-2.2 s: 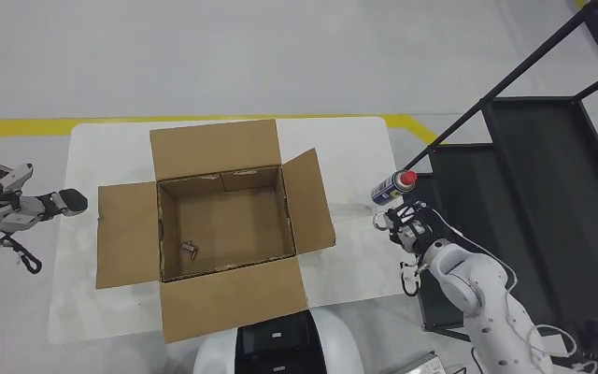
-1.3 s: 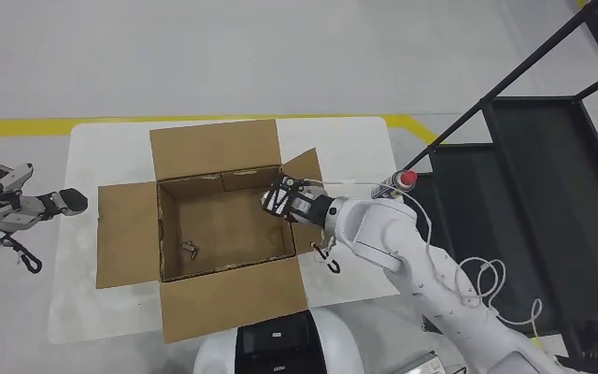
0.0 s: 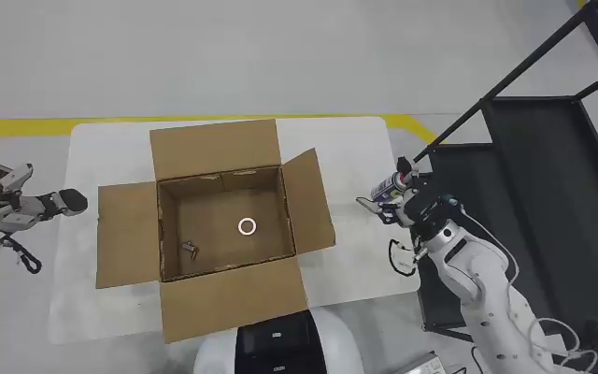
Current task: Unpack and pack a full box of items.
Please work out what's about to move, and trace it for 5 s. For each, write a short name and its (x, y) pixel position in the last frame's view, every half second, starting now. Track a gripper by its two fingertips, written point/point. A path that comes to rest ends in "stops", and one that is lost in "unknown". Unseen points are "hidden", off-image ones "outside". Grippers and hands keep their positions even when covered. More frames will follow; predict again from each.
blue spray can with red cap: (393, 188) (393, 188) (393, 188) (393, 188) (393, 188) (393, 180) (376, 159) (329, 163) (300, 168) (255, 187) (232, 203)
robot's right gripper: (354, 201)/(401, 157) (372, 204)/(420, 167) (392, 192)/(439, 174) (384, 196)/(427, 183) (375, 186)/(414, 178) (382, 176)/(402, 171) (358, 166)/(384, 143) (303, 176)/(326, 147) (301, 177)/(325, 147) (232, 209)/(235, 176) (239, 215)/(235, 188)

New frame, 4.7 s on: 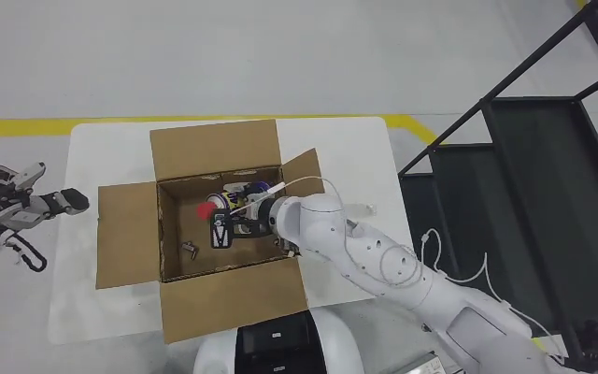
blue spray can with red cap: (234, 198) (230, 207) (227, 215) (224, 222) stops
robot's left gripper: (88, 193)/(37, 164) (78, 198)/(42, 164) (112, 200)/(76, 165) (137, 201)/(100, 168) (177, 218)/(172, 192) (180, 220)/(177, 195) (168, 209)/(155, 182) (146, 194)/(109, 163) (143, 183)/(103, 149) (128, 155)/(86, 117) (143, 142)/(106, 98)
robot's right gripper: (231, 216)/(231, 186) (236, 220)/(232, 179) (228, 226)/(242, 163) (294, 208)/(332, 152) (287, 235)/(317, 186) (242, 272)/(262, 211) (241, 272)/(262, 217) (241, 260)/(263, 199) (244, 265)/(262, 213) (309, 259)/(310, 241) (307, 292)/(312, 287)

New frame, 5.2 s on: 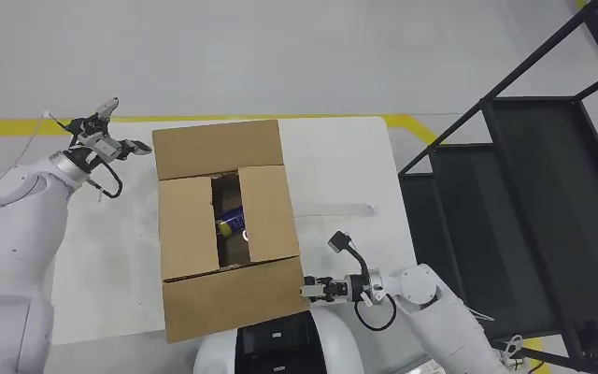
clear packing tape strip: (335, 210) (335, 210) (335, 210) (335, 210) (335, 210) (335, 210) (335, 209) (333, 204) (328, 202) (326, 202) (326, 206)
robot's left gripper: (151, 142)/(112, 97) (162, 153)/(120, 104) (173, 183)/(143, 137) (175, 223)/(159, 184) (166, 237)/(159, 205) stops
robot's right gripper: (301, 291)/(301, 289) (304, 291)/(279, 286) (285, 242)/(274, 238) (275, 235)/(281, 228) (290, 224)/(292, 215) (307, 234)/(305, 238) (308, 205)/(298, 218) (335, 199)/(317, 201) (335, 196)/(323, 190) (335, 201)/(331, 195) (346, 206)/(340, 202)

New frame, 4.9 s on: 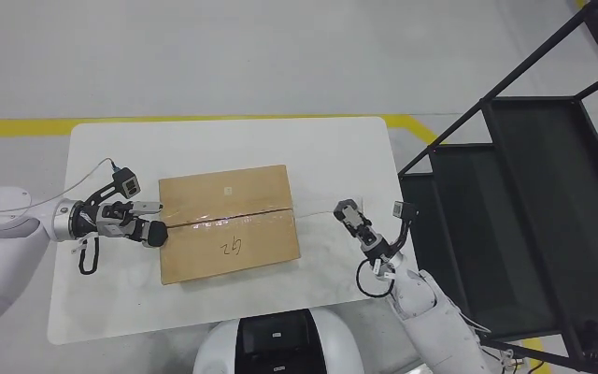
brown cardboard box: (228, 225) (227, 226) (227, 227) (224, 229) (220, 233) stops
clear packing tape strip: (329, 207) (313, 206) (297, 204) (281, 209) (265, 223) (261, 224) (256, 225) (243, 224) (233, 223) (225, 223) (220, 222)
robot's left gripper: (167, 237)/(159, 205) (167, 237)/(159, 205) (169, 236)/(162, 205) (169, 238)/(163, 207) (167, 238)/(159, 207) (165, 238)/(156, 207) (156, 223)/(127, 188) (138, 214)/(91, 178) (130, 214)/(80, 180) (124, 216)/(72, 181) (121, 215)/(67, 180)
robot's right gripper: (346, 208)/(339, 203) (339, 194)/(338, 193) (294, 194)/(294, 194) (259, 207)/(259, 207) (241, 223)/(241, 223) (232, 231)/(240, 223) (213, 249)/(242, 216) (187, 258)/(217, 221) (166, 258)/(198, 220) (142, 254)/(178, 217) (127, 247)/(162, 210)

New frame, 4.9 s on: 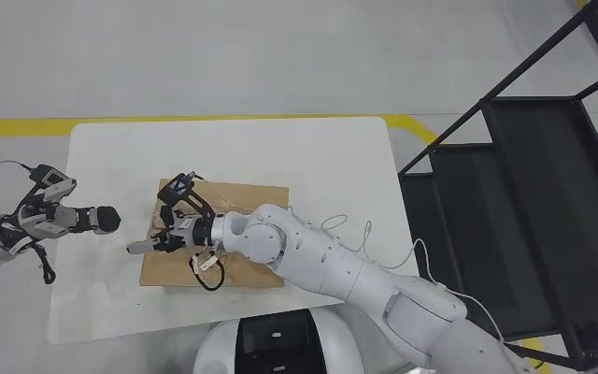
brown cardboard box: (217, 234) (217, 234) (217, 234) (217, 234) (217, 234) (217, 234) (217, 234) (218, 234) (222, 234) (231, 237) (247, 241)
clear packing tape strip: (220, 222) (220, 222) (220, 222) (220, 223) (219, 223) (220, 224) (220, 225) (219, 225) (223, 225) (232, 226) (250, 229)
robot's left gripper: (122, 216)/(68, 181) (133, 210)/(95, 173) (145, 218)/(127, 182) (151, 215)/(142, 194) (152, 206)/(152, 205) (156, 209)/(156, 209) (159, 221)/(158, 220) (154, 217)/(137, 196) (148, 205)/(131, 174) (181, 201)/(170, 167) (172, 180)/(148, 143)
robot's right gripper: (127, 251)/(164, 214) (163, 233)/(194, 197) (220, 236)/(244, 195) (225, 238)/(247, 199) (231, 236)/(251, 199) (232, 237)/(252, 200) (227, 243)/(248, 205) (220, 274)/(223, 211) (218, 252)/(219, 197) stops

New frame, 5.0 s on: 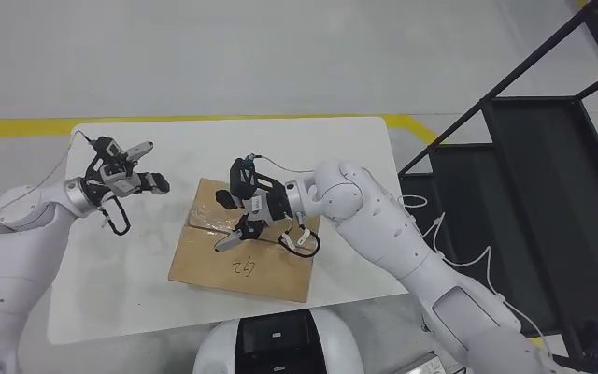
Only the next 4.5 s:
brown cardboard box: (247, 241) (247, 241) (247, 241) (247, 243) (247, 244) (247, 244) (247, 244) (234, 243) stops
clear packing tape strip: (250, 229) (250, 229) (250, 230) (250, 232) (250, 234) (249, 235) (247, 236) (232, 237) (230, 238) (225, 239)
robot's left gripper: (172, 180)/(148, 143) (130, 174)/(85, 140) (128, 179)/(81, 146) (127, 180)/(78, 147) (125, 180)/(76, 147) (124, 181)/(72, 148) (123, 181)/(70, 150) (124, 182)/(71, 150) (120, 179)/(64, 146) (116, 178)/(58, 145)
robot's right gripper: (217, 251)/(219, 197) (211, 241)/(224, 192) (203, 249)/(217, 199) (203, 240)/(209, 219) (202, 246)/(214, 206) (201, 245)/(211, 209) (202, 223)/(203, 222) (188, 226)/(188, 225) (182, 235)/(182, 234) (177, 239)/(177, 238)

